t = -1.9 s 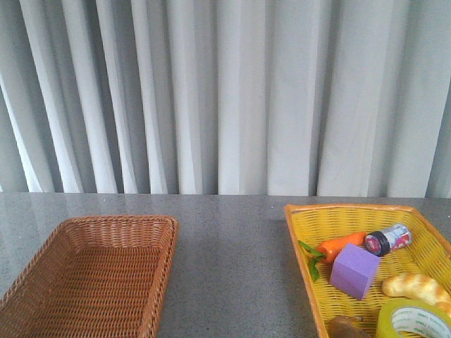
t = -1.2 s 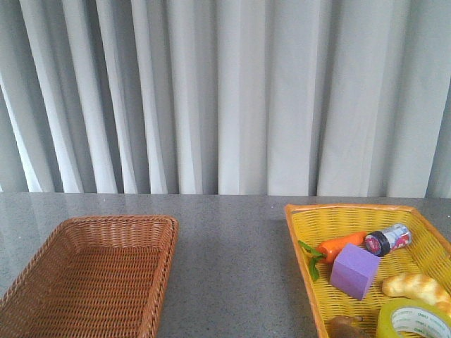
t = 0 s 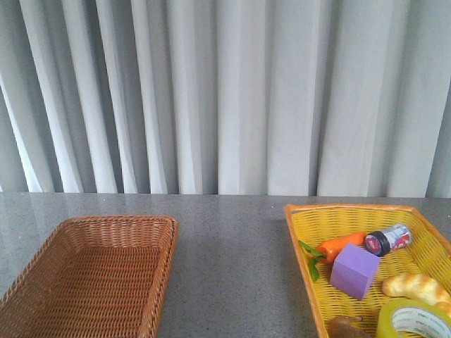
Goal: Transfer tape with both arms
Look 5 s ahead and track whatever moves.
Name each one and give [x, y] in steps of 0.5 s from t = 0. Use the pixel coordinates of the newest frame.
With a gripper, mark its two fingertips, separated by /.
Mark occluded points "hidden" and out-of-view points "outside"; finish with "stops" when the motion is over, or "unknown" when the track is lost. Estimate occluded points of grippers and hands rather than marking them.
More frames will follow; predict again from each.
yellow tape roll: [416, 329] [416, 329] [416, 329] [416, 329] [416, 329] [416, 329] [416, 329] [416, 329] [416, 329] [415, 327] [415, 301]
robot's right gripper: outside outside outside outside outside outside [450, 329]/outside [428, 327]/outside [437, 334]/outside [449, 336]/outside outside

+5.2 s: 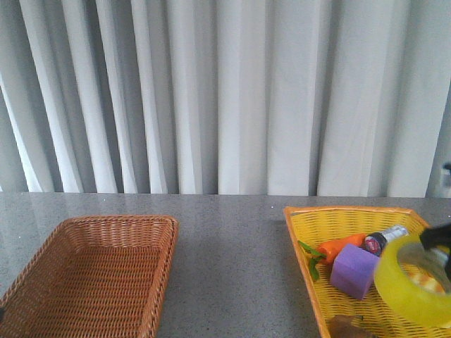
yellow tape roll: [416, 280] [324, 262] [247, 300] [239, 310] [241, 310] stops
robot's left gripper: outside outside outside outside outside outside outside [86, 267]/[121, 295] [195, 265]/[222, 294] [213, 270]/[238, 293] [205, 288]/[233, 305]
robot's right gripper: outside [342, 246]/[353, 244] [253, 288]/[262, 281] [249, 292]/[259, 284] [254, 248]/[276, 236] [345, 311]/[373, 295] outside stops

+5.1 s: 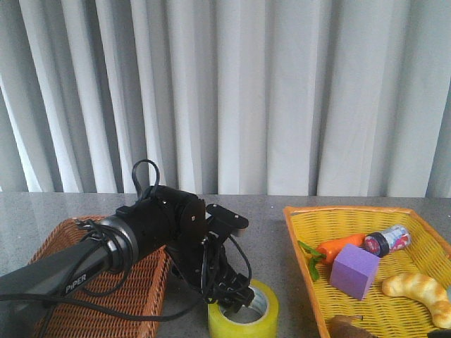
yellow tape roll: [243, 311] [242, 313] [233, 298] [179, 254] [101, 230] [103, 264] [105, 274] stops
robot's left gripper: [207, 288]/[234, 305] [216, 295]/[228, 302] [216, 294]/[224, 299] [159, 219]/[168, 224] [71, 209]/[81, 211] [82, 251]/[91, 254] [76, 257]/[98, 263] [62, 182]/[96, 187] outside/[32, 228] outside outside

